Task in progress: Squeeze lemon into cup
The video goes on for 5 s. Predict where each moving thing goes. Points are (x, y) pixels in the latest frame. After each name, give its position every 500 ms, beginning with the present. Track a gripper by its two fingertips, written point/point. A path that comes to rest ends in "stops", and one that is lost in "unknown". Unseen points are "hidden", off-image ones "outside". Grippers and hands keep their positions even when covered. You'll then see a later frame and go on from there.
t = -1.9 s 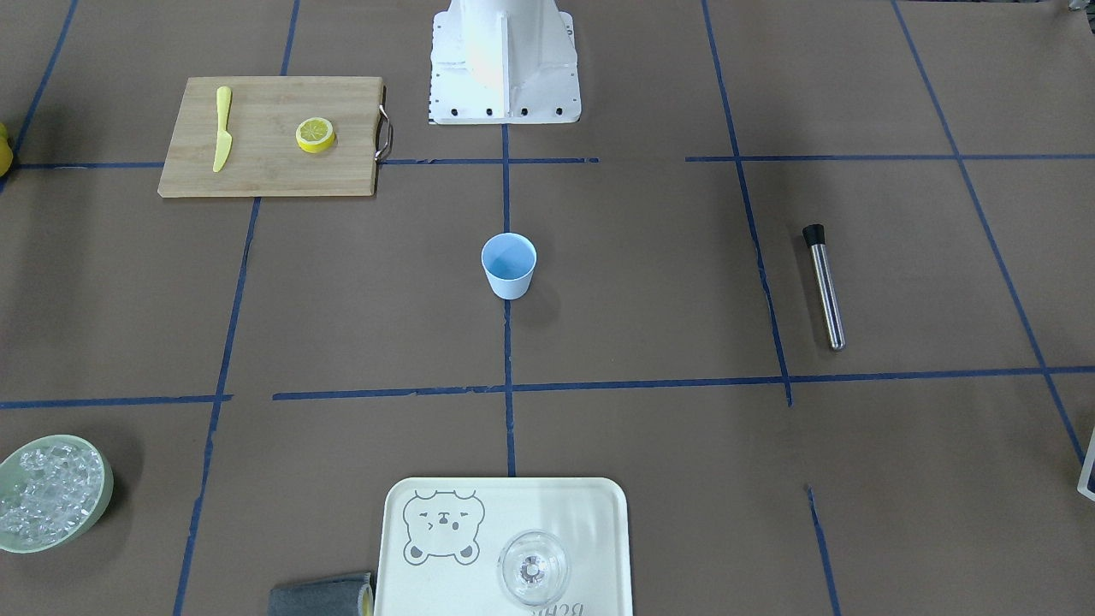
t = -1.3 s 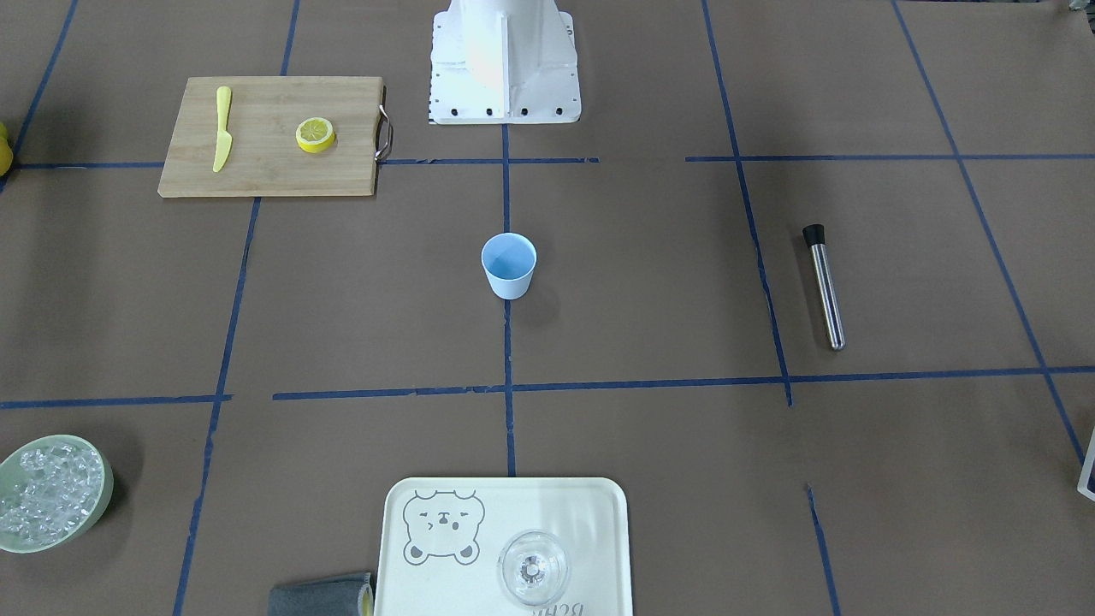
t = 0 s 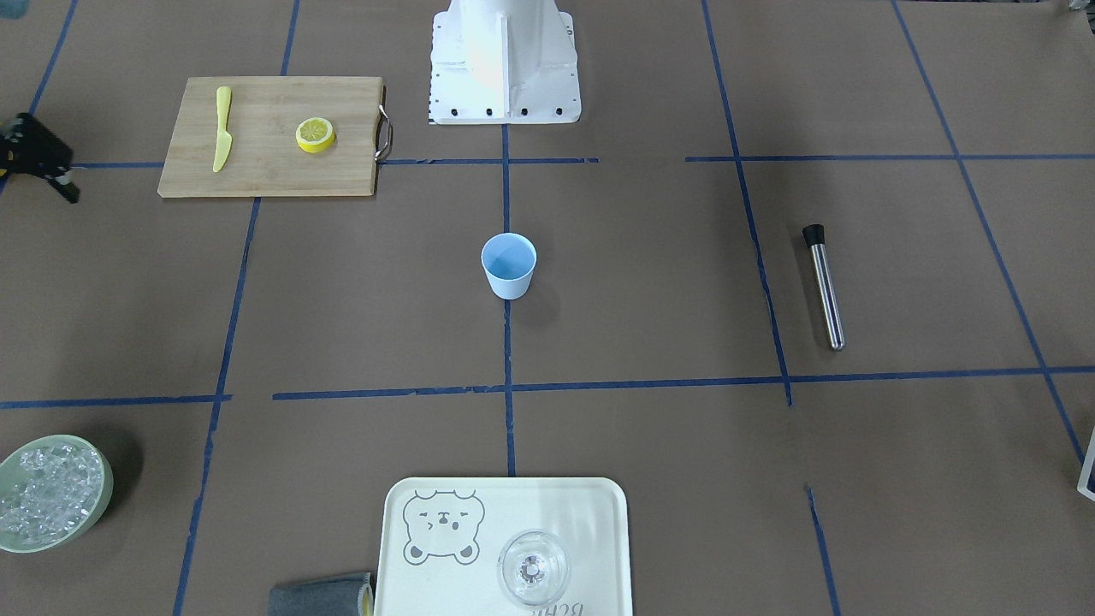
robot's right gripper: (70, 199)/outside (239, 180)/(171, 187) (320, 152)/(261, 154) (339, 140)/(284, 142) (338, 144)/(284, 145) (340, 143)/(287, 143) (341, 140)/(290, 140) (339, 140)/(289, 140) (335, 143)/(293, 143) (337, 139)/(301, 139) (337, 133)/(308, 135)

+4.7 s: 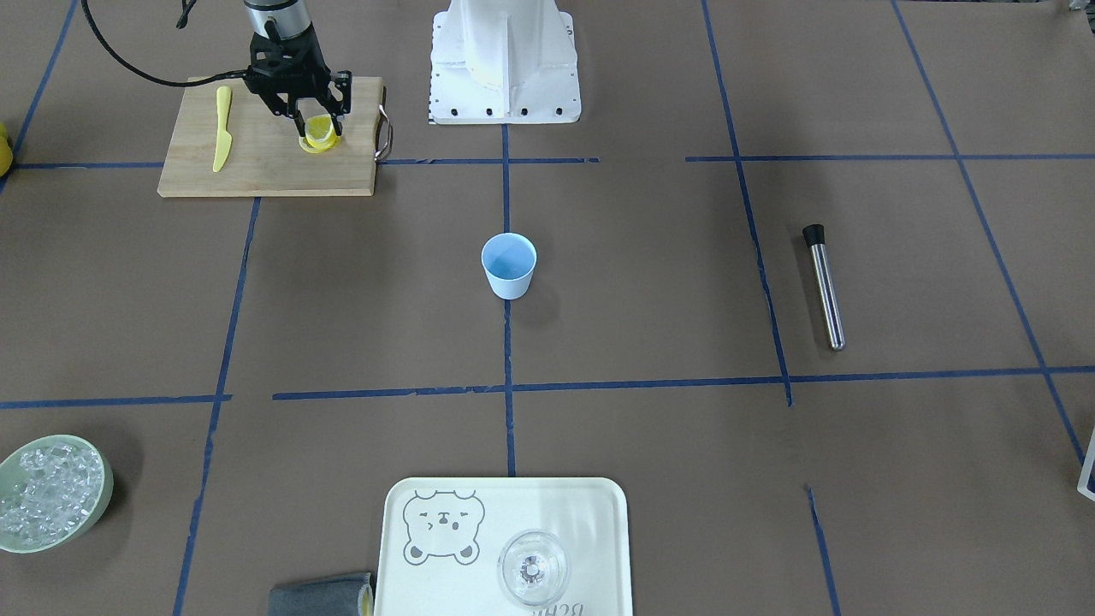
lemon slice: (318, 128) (323, 118) (347, 113) (385, 114) (437, 153) (499, 221) (517, 245) (517, 254) (513, 261) (509, 267) (508, 269)
lemon slice: (318, 133) (325, 123) (338, 120) (354, 122) stops
lemon slice: (322, 135) (342, 140) (354, 142) stops
robot's right gripper: (336, 136)/(306, 137) (336, 134)/(317, 135) (364, 133)/(362, 133) (414, 141)/(411, 141) (478, 204)/(476, 204) (510, 250)/(507, 250) (527, 249)/(492, 248) (534, 238)/(471, 239) (439, 249)/(371, 258) (249, 275)/(170, 292) outside

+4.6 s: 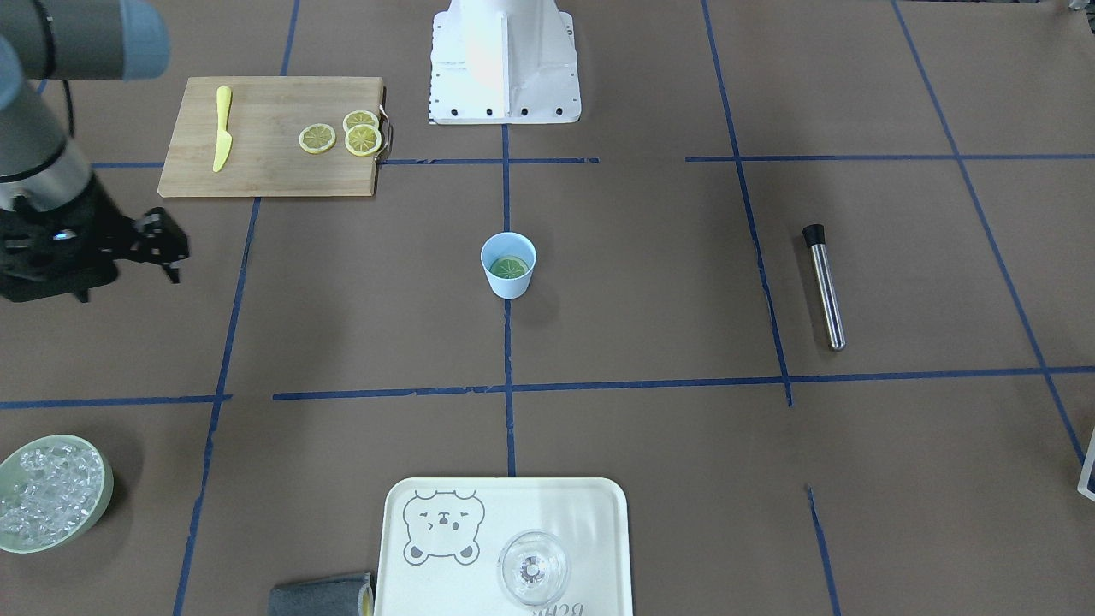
robot's left gripper: outside outside outside/(1031, 241) (963, 309)/(901, 297) (882, 342)/(824, 335) (871, 343)/(822, 340) (860, 339)/(813, 337) (855, 342)/(818, 340) (851, 342)/(820, 340) (842, 342)/(822, 341) (829, 339)/(811, 336)
robot's right gripper: (197, 278)/(114, 295) outside outside outside outside outside outside outside outside outside outside

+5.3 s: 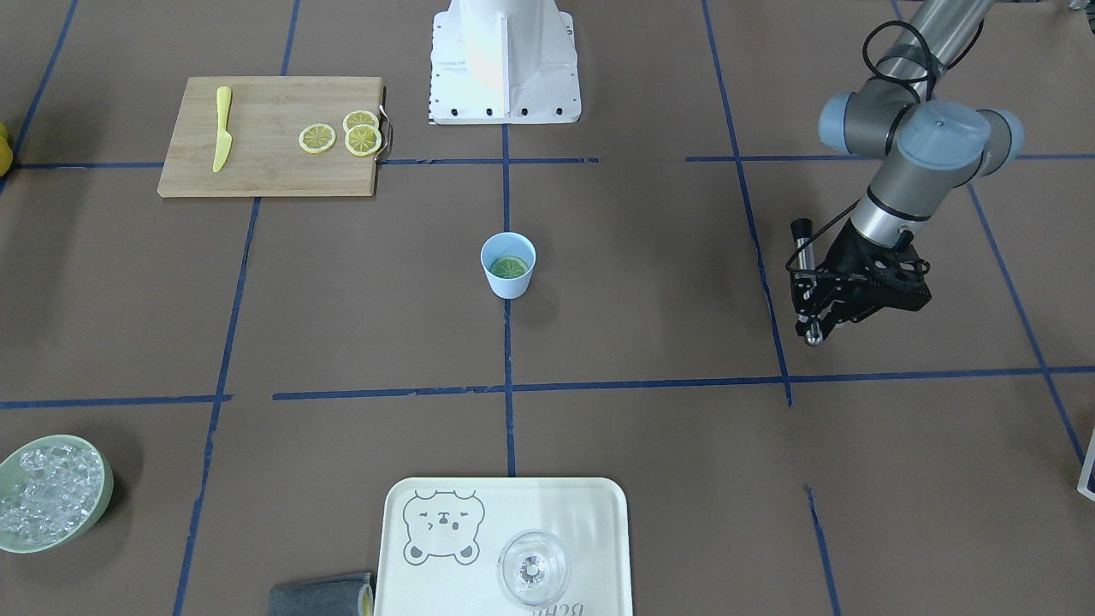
steel muddler with black tip: (808, 281) (684, 279) (578, 241) (528, 233) (490, 229) (486, 233) (483, 237) (479, 235) (488, 229) (540, 243) (591, 256)
robot's left gripper: (798, 340)/(779, 335) (696, 332)/(673, 320) (563, 269)/(541, 250) (496, 242)/(479, 222) (467, 228)/(452, 209) (462, 245)/(448, 227) (463, 254)/(450, 238) (452, 237)/(439, 221) (446, 217)/(431, 199) (475, 245)/(458, 229) (620, 315)/(600, 305)

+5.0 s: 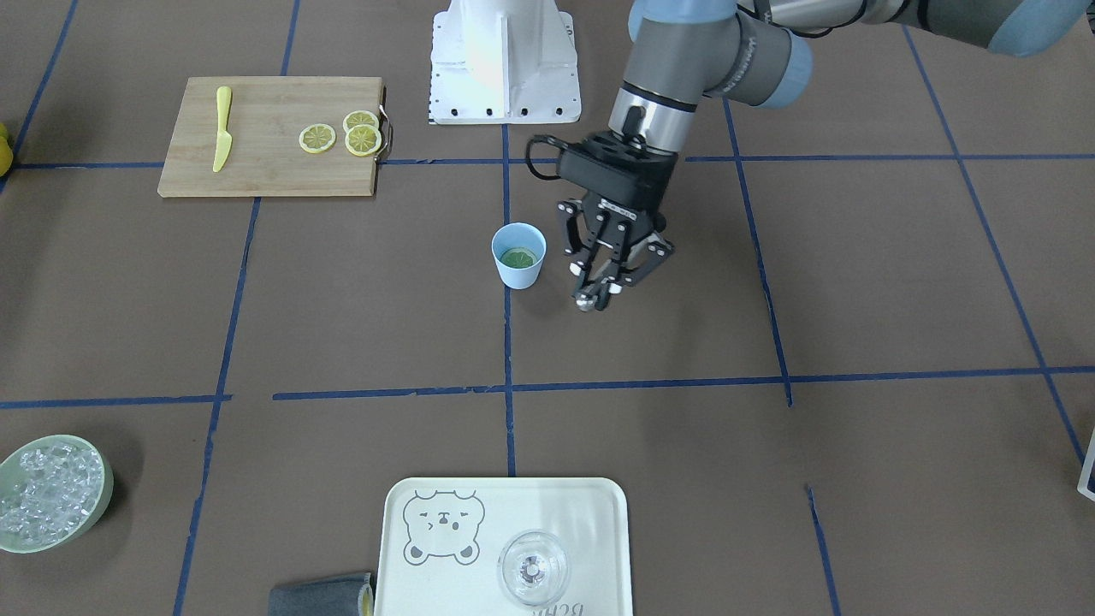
steel muddler with black tip: (594, 257) (703, 267) (787, 273) (805, 269) (823, 265) stops
robot's left gripper: (628, 317)/(608, 307) (757, 333)/(737, 329) (821, 321)/(802, 323) (852, 311)/(833, 313) (859, 310)/(828, 313) (903, 303)/(836, 302) (1084, 289)/(1002, 272) outside outside outside outside

